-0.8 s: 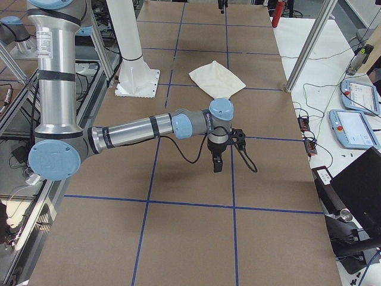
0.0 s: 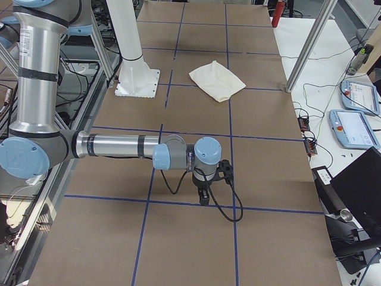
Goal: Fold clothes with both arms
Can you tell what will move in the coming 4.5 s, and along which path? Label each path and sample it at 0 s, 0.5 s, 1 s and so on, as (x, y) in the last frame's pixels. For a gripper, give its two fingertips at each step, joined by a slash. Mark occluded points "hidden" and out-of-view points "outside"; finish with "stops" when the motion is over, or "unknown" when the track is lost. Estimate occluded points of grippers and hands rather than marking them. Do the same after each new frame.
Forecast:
robot's right gripper: (197, 181)/(201, 201) (202, 185)/(205, 205) (203, 187)/(205, 208) (201, 189)/(202, 210) (205, 183)/(205, 205) (209, 178)/(207, 199) stops

